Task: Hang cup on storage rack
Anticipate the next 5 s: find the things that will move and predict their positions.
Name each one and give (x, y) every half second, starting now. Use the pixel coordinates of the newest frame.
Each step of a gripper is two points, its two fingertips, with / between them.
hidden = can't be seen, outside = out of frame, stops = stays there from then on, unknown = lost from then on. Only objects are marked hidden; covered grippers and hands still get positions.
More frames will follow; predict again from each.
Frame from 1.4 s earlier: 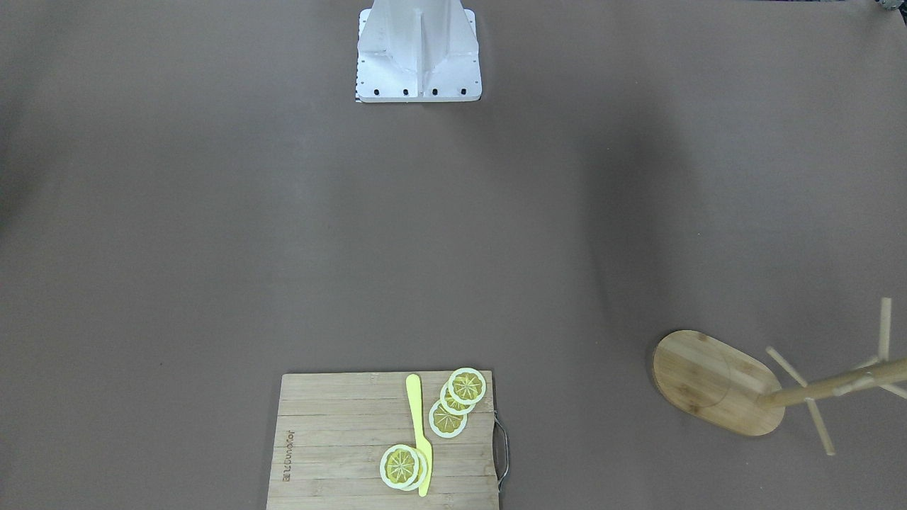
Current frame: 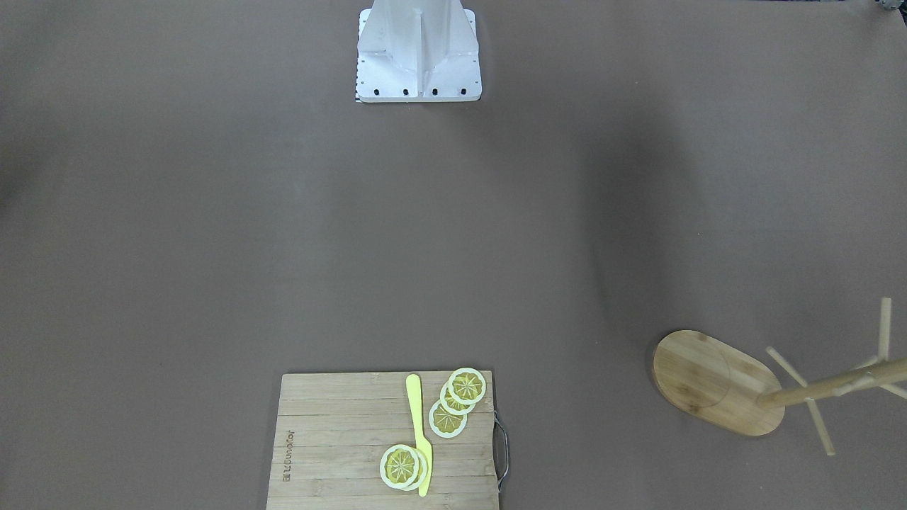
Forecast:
blue mug: hidden hidden hidden hidden hidden hidden hidden (295, 262) (349, 256) (405, 250) (417, 251)
robot's right gripper: outside outside outside outside outside outside outside (221, 279)/(219, 281) (341, 256)/(339, 258) (382, 252)/(380, 253) (393, 255)/(391, 256)

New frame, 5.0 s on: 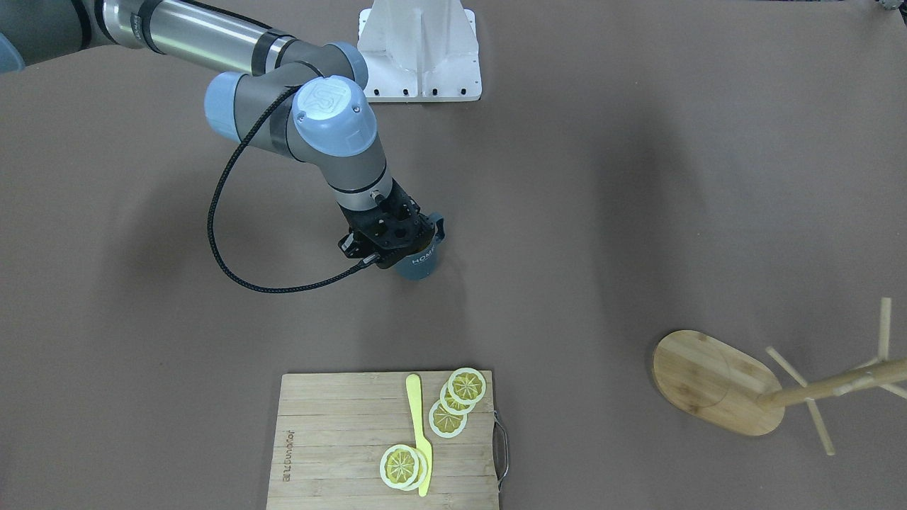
robot's left gripper: outside outside outside outside (816, 183)/(756, 149) (658, 244)/(610, 205) (533, 251)/(494, 214) (482, 234)/(447, 199) (458, 241)/(424, 208) (449, 246)/(424, 223) (446, 251)/(436, 242)
robot's right gripper: (393, 255)/(391, 256) (398, 255)/(395, 257) (441, 230)/(400, 254) (391, 229)/(337, 256) (274, 264)/(216, 279) (210, 281)/(154, 289) (191, 286)/(135, 292) stops

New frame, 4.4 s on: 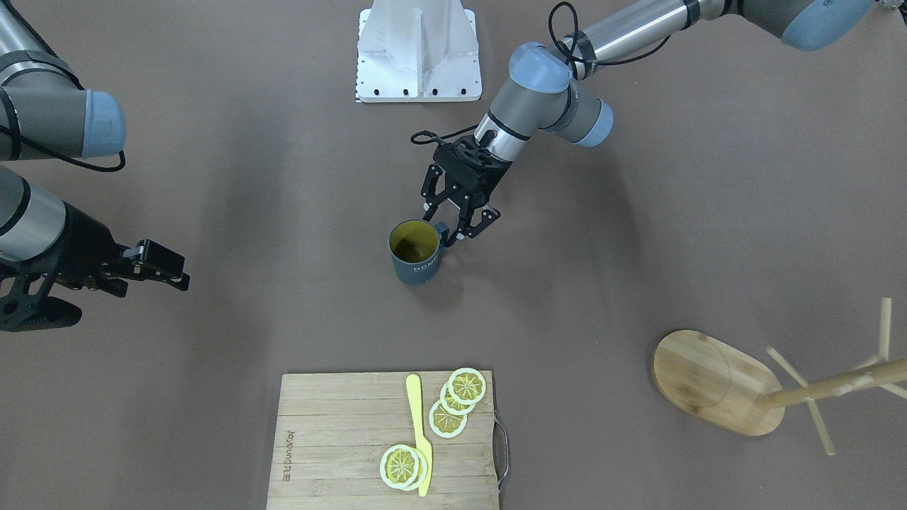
blue mug: (417, 251) (424, 259) (432, 268) (481, 273) (548, 277) (613, 283) (669, 302) (725, 321) (771, 343) (791, 375) (804, 390)
robot's left gripper: (451, 245)/(422, 219) (447, 250)/(433, 239) (455, 260)/(445, 253) (500, 265)/(490, 258) (553, 264)/(546, 258) (617, 251)/(617, 245) (669, 237)/(676, 233) (703, 270)/(716, 268) (736, 303)/(753, 302) (751, 334)/(767, 334) (766, 350)/(783, 350)
robot's right gripper: (186, 286)/(129, 292) (189, 286)/(132, 291) (193, 281)/(136, 287) (200, 272)/(143, 279) (216, 264)/(159, 271) (227, 263)/(169, 271) (232, 264)/(173, 272) (234, 265)/(175, 274) (239, 265)/(180, 274) stops

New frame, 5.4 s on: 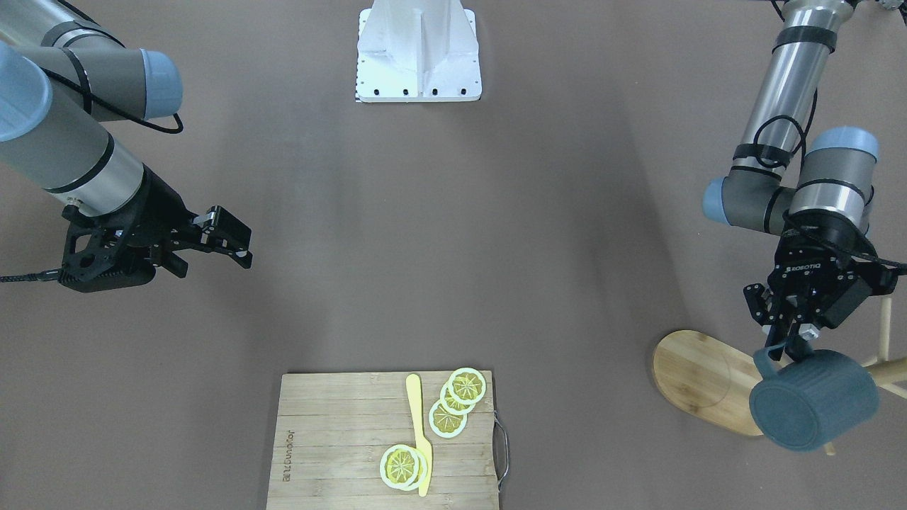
robot's left gripper: (771, 358)/(788, 358) (776, 358)/(793, 359) (783, 355)/(800, 357) (790, 353)/(807, 355) (795, 351)/(814, 354) (783, 346)/(842, 353) (783, 325)/(869, 332) (810, 254)/(902, 252) (888, 179)/outside outside outside
robot's right gripper: (248, 264)/(189, 273) (251, 264)/(191, 273) (254, 262)/(195, 271) (256, 262)/(196, 272) (257, 262)/(197, 272) (257, 262)/(197, 271) (257, 262)/(197, 271) (255, 262)/(196, 271) (176, 284)/(117, 286) outside outside

